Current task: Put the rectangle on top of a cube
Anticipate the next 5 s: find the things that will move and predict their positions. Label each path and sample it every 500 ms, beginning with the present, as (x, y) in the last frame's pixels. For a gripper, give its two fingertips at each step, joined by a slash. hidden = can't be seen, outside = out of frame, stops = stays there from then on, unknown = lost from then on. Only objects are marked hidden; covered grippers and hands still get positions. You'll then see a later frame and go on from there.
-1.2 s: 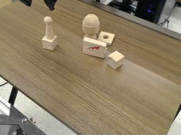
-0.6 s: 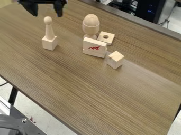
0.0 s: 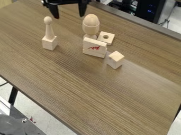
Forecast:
wooden rectangular block with red logo: (95, 46) (95, 46) (95, 46) (95, 46) (95, 46) (95, 46) (96, 47) (100, 40) (109, 37) (113, 43) (118, 49)
black robot gripper: (57, 19)/(82, 17) (72, 29)/(94, 24) (82, 40)/(102, 34) (87, 43)/(107, 38) (87, 41)/(106, 36) (89, 48)/(105, 41) (92, 53)/(103, 47) (97, 44)/(106, 40) (105, 41)/(115, 38) (109, 47)/(120, 45) (113, 53)/(124, 52)

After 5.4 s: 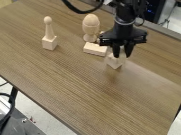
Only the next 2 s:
wooden rectangular block with red logo: (122, 54) (121, 55) (121, 55) (119, 55) (115, 54)
wooden cube: (116, 60) (115, 60) (115, 60) (114, 59) (112, 59)
black robot gripper: (117, 58)/(128, 57) (116, 58)/(127, 58) (116, 59)/(127, 59) (113, 59)/(124, 59) (109, 58)/(121, 58)

